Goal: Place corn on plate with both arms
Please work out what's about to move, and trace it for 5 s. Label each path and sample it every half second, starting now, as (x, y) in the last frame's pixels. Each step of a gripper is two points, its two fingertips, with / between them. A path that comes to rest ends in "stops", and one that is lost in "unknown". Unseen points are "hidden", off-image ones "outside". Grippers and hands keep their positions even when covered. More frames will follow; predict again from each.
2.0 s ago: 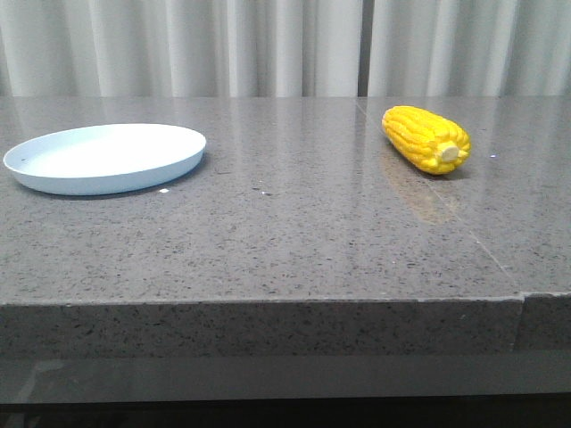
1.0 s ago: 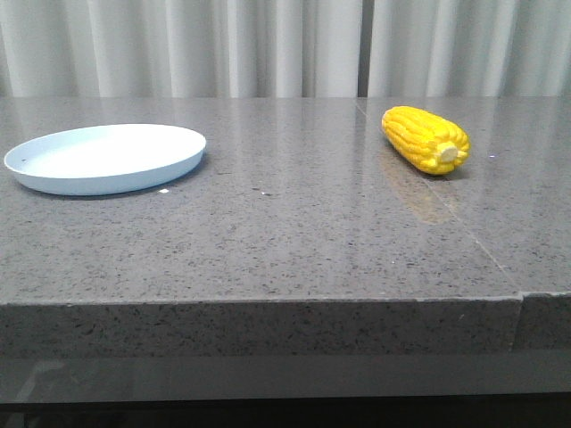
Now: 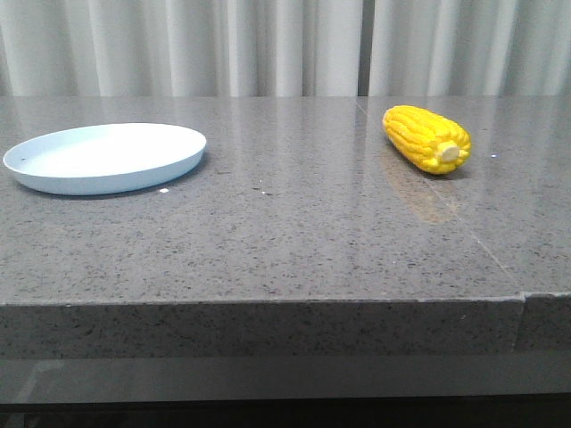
light blue plate: (105, 159) (105, 159) (105, 159) (105, 159) (105, 159) (105, 159) (117, 152) (149, 134) (265, 103) (271, 161) (271, 161)
robot's left gripper: outside outside outside outside outside outside/(42, 101) (13, 129)/(39, 129) (70, 70)/(71, 70) (188, 63)/(189, 63) (187, 100)/(200, 95) outside

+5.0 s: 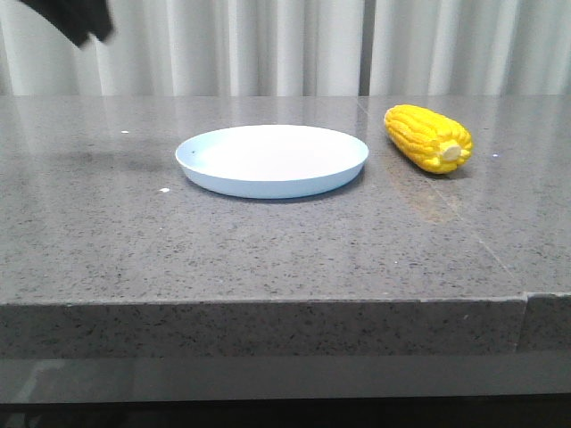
yellow corn cob: (426, 139) (426, 139) (426, 139) (426, 139) (426, 139) (426, 139) (426, 139) (428, 137) (408, 98) (377, 88) (333, 111)
robot's left gripper: (95, 8)/(116, 5) outside outside outside outside stops
robot's right gripper: outside outside outside outside outside outside (453, 60)/(513, 69) (394, 134)/(447, 139) (403, 125)/(440, 129) (288, 79)/(329, 90) (238, 140)/(280, 150)

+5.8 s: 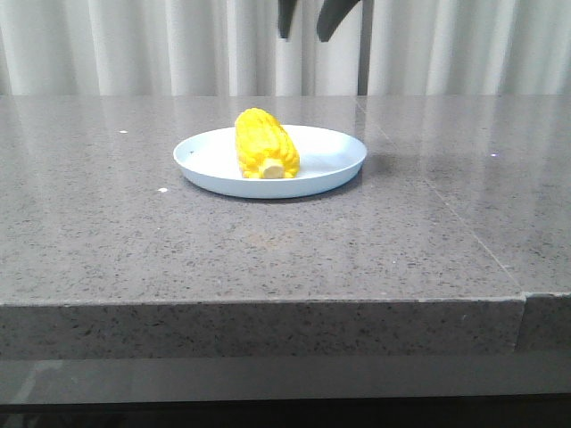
robot's right gripper: (282, 32)/(320, 37) (350, 30)/(350, 30) outside outside outside outside stops

